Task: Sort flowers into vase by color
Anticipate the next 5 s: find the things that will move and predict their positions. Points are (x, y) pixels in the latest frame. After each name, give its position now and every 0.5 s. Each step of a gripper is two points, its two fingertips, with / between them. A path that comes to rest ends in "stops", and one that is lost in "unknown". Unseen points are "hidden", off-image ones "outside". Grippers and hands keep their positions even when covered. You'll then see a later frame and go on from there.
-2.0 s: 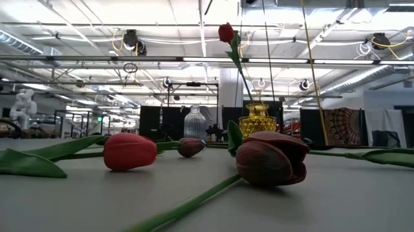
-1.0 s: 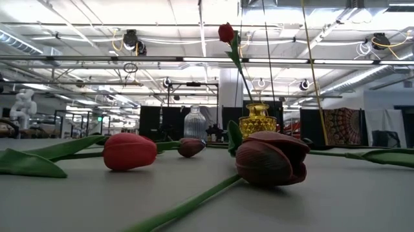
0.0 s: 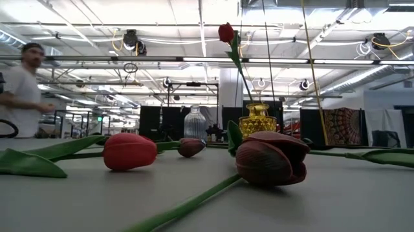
dark purple tulip: hidden hidden hidden hidden hidden hidden (197, 5) (196, 10) (190, 14) (172, 17) (162, 20)
robot's left gripper: outside outside outside outside outside outside outside outside (204, 5)/(204, 5) (165, 2)/(165, 2) (169, 13)/(169, 13)

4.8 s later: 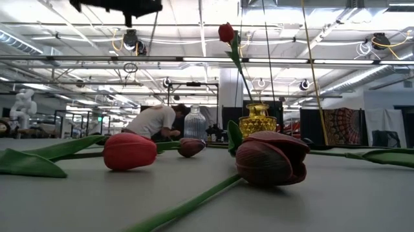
dark purple tulip: (156, 18) (171, 24) (183, 30) (193, 36) (199, 40) (199, 43) (200, 45) (202, 45) (202, 46) (202, 49) (203, 53)
robot's left gripper: (162, 7)/(162, 7) (178, 22)/(178, 22) (188, 34)/(188, 34) (197, 38)/(197, 38) (202, 44)/(202, 44) (202, 47)/(202, 47) (203, 50)/(203, 50) (206, 49)/(206, 48) (205, 50)/(205, 50) (205, 53)/(205, 52) (206, 57)/(206, 56)

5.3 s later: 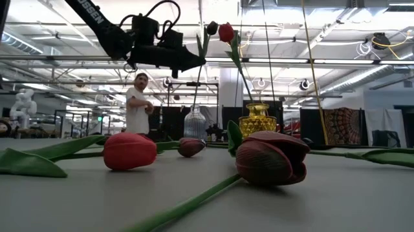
dark purple tulip: (203, 56) (207, 61) (209, 71) (210, 79) stops
robot's left gripper: (206, 61)/(206, 61) (206, 66)/(207, 62) (207, 71)/(209, 67) (201, 65)/(203, 61) (188, 53)/(189, 48) (173, 41)/(174, 35) (139, 25)/(139, 17) (99, 21)/(97, 11) (107, 44)/(110, 37) (114, 60)/(120, 56) (116, 71)/(123, 67)

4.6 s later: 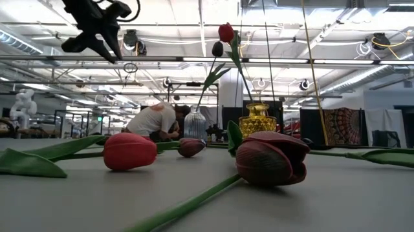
robot's left gripper: (114, 63)/(121, 58) (114, 74)/(121, 70) (109, 94)/(115, 93) (113, 112)/(119, 112) (127, 116)/(133, 115) (119, 126)/(125, 126) (121, 128)/(127, 128) (121, 134)/(127, 134) (121, 141)/(127, 141) stops

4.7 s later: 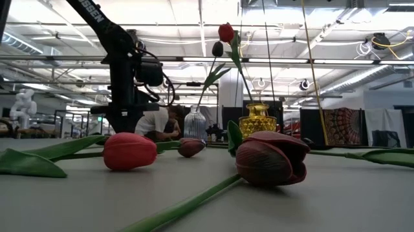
dark maroon tulip: hidden hidden hidden hidden hidden hidden hidden hidden hidden (119, 103) (114, 54)
robot's left gripper: (124, 141)/(130, 141) (123, 141)/(130, 141) (123, 141)/(129, 141) (122, 142)/(128, 142) (124, 142)/(130, 142) (121, 148)/(127, 147) (121, 149)/(127, 149) (124, 149)/(125, 149) (124, 143)/(125, 143) (134, 100)/(134, 100) (141, 44)/(141, 44)

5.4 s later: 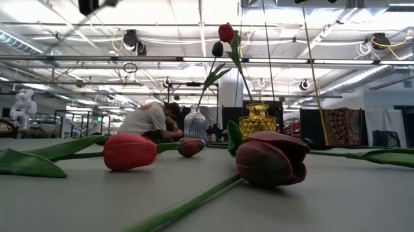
dark maroon tulip: (87, 19) (28, 12) hidden hidden hidden hidden hidden hidden hidden hidden hidden

